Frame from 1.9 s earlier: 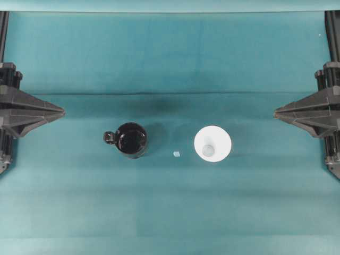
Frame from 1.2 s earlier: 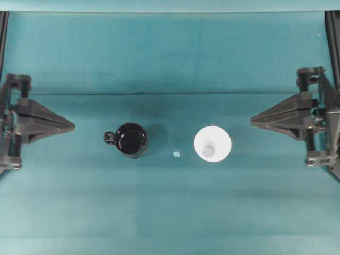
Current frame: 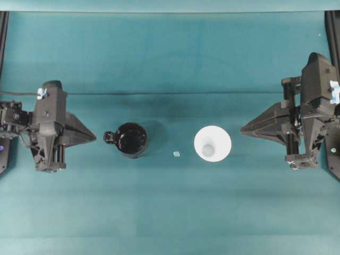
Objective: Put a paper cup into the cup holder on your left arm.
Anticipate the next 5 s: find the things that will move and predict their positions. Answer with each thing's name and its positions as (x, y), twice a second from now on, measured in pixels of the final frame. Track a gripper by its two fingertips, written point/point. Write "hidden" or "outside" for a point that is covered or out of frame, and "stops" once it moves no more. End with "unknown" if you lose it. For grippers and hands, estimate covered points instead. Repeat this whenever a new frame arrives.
black cup holder with handle: (129, 140) (129, 140) (129, 140) (129, 140) (129, 140) (130, 140) (141, 137) (160, 137) (174, 144) (171, 139) (171, 139)
robot's left gripper: (96, 137)/(96, 140) (100, 120)/(101, 152) (110, 124)/(111, 155) (112, 123)/(113, 155) (114, 123)/(113, 154) (113, 133)/(113, 143) (125, 129)/(125, 139) (142, 125)/(142, 135) (161, 136)/(161, 147) (157, 130)/(157, 141) (157, 130)/(157, 141)

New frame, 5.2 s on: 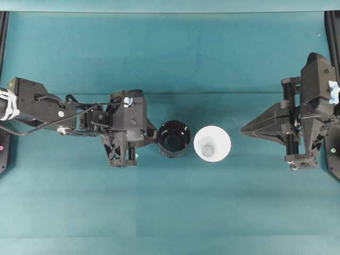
robot's left gripper: (157, 130)/(157, 141) (155, 132)/(155, 142) (157, 132)/(157, 142) (157, 132)/(157, 142) (156, 122)/(156, 151) (142, 122)/(142, 150) (127, 121)/(127, 151) (131, 122)/(130, 153) (131, 122)/(131, 152) (132, 121)/(131, 151) (132, 119)/(132, 150)
robot's right gripper: (246, 130)/(246, 129) (246, 130)/(246, 129) (246, 130)/(246, 129) (246, 131)/(246, 130) (247, 132)/(247, 131) (241, 136)/(243, 125) (221, 138)/(229, 108) (213, 140)/(221, 112) (213, 137)/(223, 109) (212, 139)/(221, 113) (211, 134)/(212, 129)

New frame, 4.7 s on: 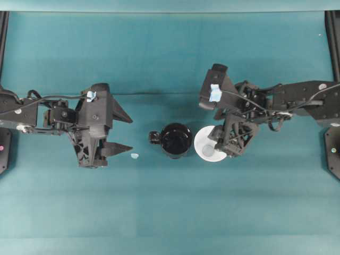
white paper cup: (212, 143) (212, 147) (209, 147) (199, 141) (183, 134) (178, 133) (179, 133) (179, 135) stops
robot's left gripper: (132, 119)/(132, 150) (132, 119)/(132, 150) (133, 119)/(132, 149) (132, 120)/(132, 150) (133, 120)/(132, 150) (135, 119)/(135, 150) (138, 119)/(137, 149) stops
robot's right gripper: (210, 139)/(217, 116) (215, 134)/(215, 134) (219, 136)/(219, 136) (203, 125)/(203, 125) (186, 118)/(186, 118) (185, 120)/(185, 120) (186, 119)/(186, 119) (186, 123)/(186, 123) (186, 125)/(186, 125) (185, 125)/(186, 125) (180, 130)/(186, 118)

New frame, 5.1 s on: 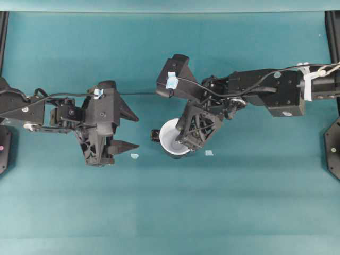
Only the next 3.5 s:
robot's right gripper: (178, 134)/(187, 114) (175, 137)/(188, 110) (173, 128)/(186, 100) (172, 131)/(185, 102) (173, 131)/(185, 102) (186, 132)/(196, 101) (196, 132)/(203, 100) (199, 138)/(202, 103)

